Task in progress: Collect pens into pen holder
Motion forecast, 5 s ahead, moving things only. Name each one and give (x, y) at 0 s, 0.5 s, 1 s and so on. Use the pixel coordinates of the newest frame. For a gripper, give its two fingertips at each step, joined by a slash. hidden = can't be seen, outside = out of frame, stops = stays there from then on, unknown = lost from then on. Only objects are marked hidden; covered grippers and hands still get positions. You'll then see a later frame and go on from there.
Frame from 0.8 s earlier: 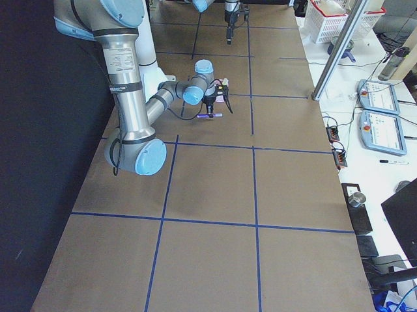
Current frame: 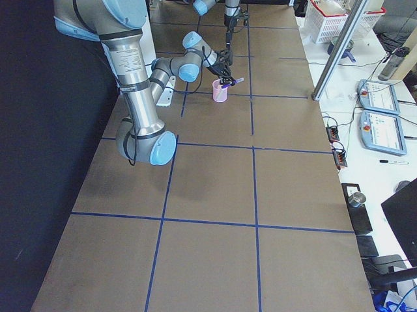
purple pen: (233, 83) (230, 79) (228, 76) (226, 77) (225, 79) (224, 82) (223, 84) (223, 87) stops
robot's left gripper: (230, 40)/(228, 48) (230, 41)/(228, 49) (230, 41)/(228, 49) (230, 41)/(228, 49) (230, 41)/(228, 49) (230, 41)/(228, 49) (230, 41)/(228, 49) (230, 41)/(228, 49) (230, 41)/(228, 48) (233, 36)/(230, 43) (242, 17)/(237, 24)
robot's right gripper: (234, 82)/(234, 85) (235, 74)/(235, 76) (230, 74)/(230, 76) (226, 77)/(226, 79) (225, 79)/(225, 82) (226, 79)/(225, 83) (226, 72)/(223, 83) (228, 73)/(224, 85) (226, 83)/(224, 93) (233, 90)/(234, 102) (239, 118)/(245, 132)

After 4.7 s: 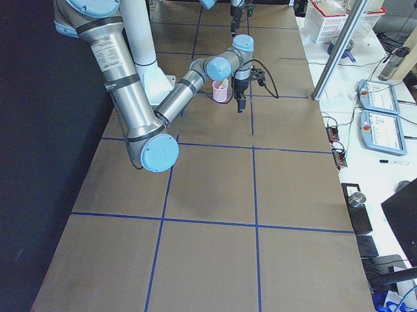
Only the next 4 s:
robot's left gripper: (236, 30)/(233, 38) (243, 8)/(239, 14) outside outside stops
robot's right gripper: (236, 98)/(239, 111) (238, 131)/(246, 146) (221, 177)/(231, 196) (203, 203)/(209, 226) (201, 205)/(206, 228) stops

